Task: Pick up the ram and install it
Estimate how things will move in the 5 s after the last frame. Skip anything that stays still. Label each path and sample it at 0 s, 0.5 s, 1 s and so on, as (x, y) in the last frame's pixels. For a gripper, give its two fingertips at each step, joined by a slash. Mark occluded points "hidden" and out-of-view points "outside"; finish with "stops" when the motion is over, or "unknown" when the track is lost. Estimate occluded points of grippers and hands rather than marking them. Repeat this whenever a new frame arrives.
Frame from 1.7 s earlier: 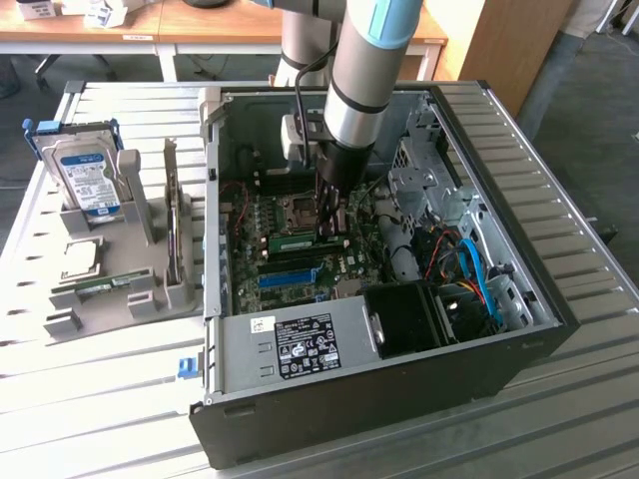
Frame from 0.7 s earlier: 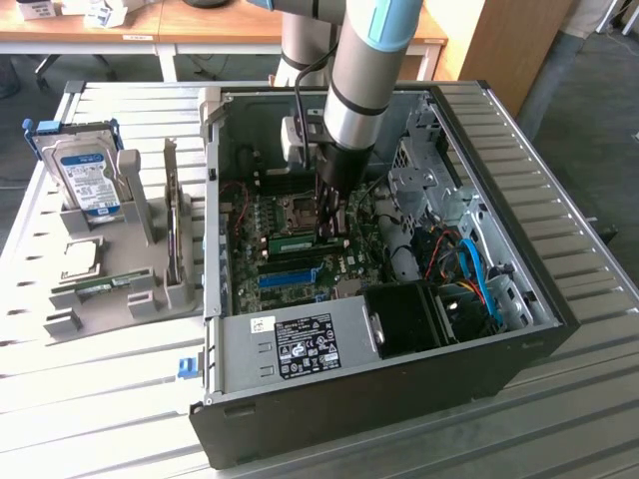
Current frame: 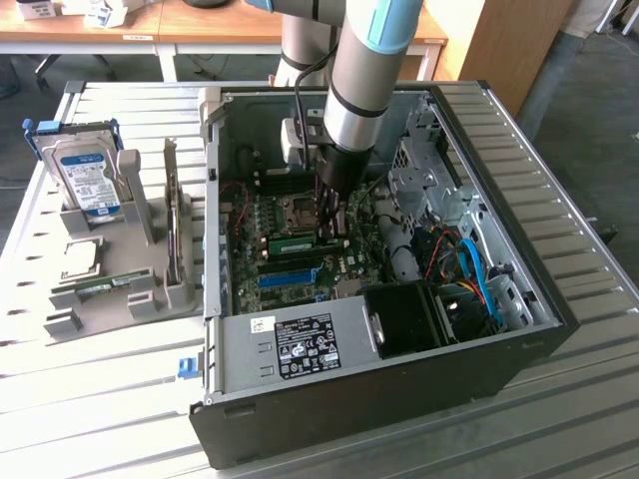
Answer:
black robot gripper: (319, 243)/(318, 239) (320, 245)/(318, 237) (321, 246)/(318, 235) (321, 246)/(318, 233) (321, 241)/(318, 229) (322, 229)/(319, 217) (323, 216)/(320, 205) (324, 203)/(321, 192) (325, 199)/(322, 188) (325, 195)/(322, 184) (325, 192)/(322, 181)

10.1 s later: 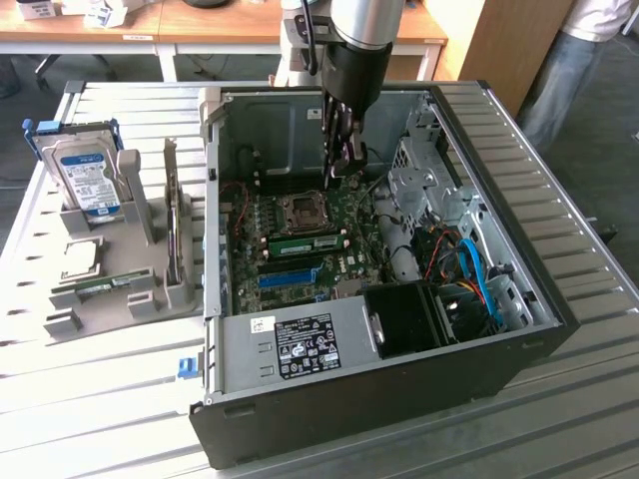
black robot gripper: (329, 188)/(326, 177) (329, 188)/(326, 177) (329, 186)/(326, 178) (327, 184)/(326, 180) (334, 183)/(333, 179) (340, 183)/(339, 179) (346, 183)/(345, 179) (351, 183)/(350, 179) (351, 184)/(350, 180) (351, 189)/(350, 185) (351, 194)/(350, 190)

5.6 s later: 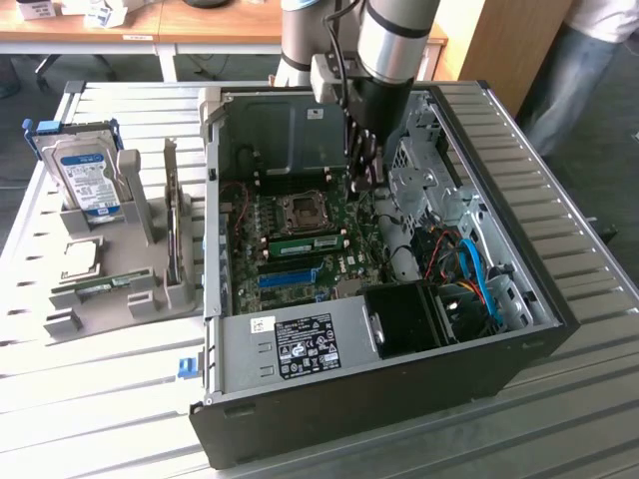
black robot gripper: (350, 201)/(349, 197) (350, 205)/(349, 201) (349, 209)/(348, 205) (349, 213)/(348, 209) (349, 218)/(348, 214) (348, 221)/(347, 217) (348, 223)/(347, 219) (347, 226)/(346, 222) (347, 228)/(346, 224) stops

